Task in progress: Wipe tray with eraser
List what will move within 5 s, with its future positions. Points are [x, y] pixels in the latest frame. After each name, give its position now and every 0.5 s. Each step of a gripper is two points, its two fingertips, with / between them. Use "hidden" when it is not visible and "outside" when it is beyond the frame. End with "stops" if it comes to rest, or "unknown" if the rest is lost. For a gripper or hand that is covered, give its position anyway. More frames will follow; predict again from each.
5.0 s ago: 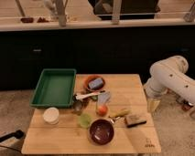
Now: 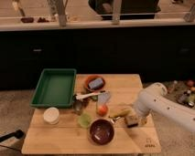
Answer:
robot's right gripper: [140, 126]/[130, 107] [144, 128]/[135, 108] [143, 130]/[133, 110] [141, 129]/[132, 110] [140, 129]/[130, 110] [139, 129]/[130, 111] [138, 128]/[129, 112] [136, 126]/[130, 114] [135, 123]/[131, 117] [133, 122]/[131, 118] [132, 120]/[131, 118]

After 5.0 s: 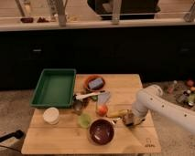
wooden block eraser: [134, 119] [129, 117] [124, 114] [119, 112] [114, 110] [109, 107] [104, 105] [99, 103] [94, 101] [89, 98] [83, 96]
robot's right gripper: [132, 120]/[131, 118] [132, 121]/[129, 117] [130, 119]/[129, 117] [128, 118]/[127, 116] [123, 112]/[122, 111] [117, 108]/[116, 107] [111, 106]/[110, 104] [105, 104]/[103, 102] [100, 102]/[98, 100] [91, 100]/[90, 98] [84, 98]/[83, 96]

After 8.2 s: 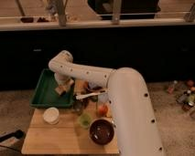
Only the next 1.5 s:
wooden block eraser: [65, 87] [63, 88] [61, 90] [59, 91]
robot's right gripper: [64, 90]/[62, 89] [57, 91]/[55, 90] [56, 92]/[54, 91] [57, 93]/[55, 92]

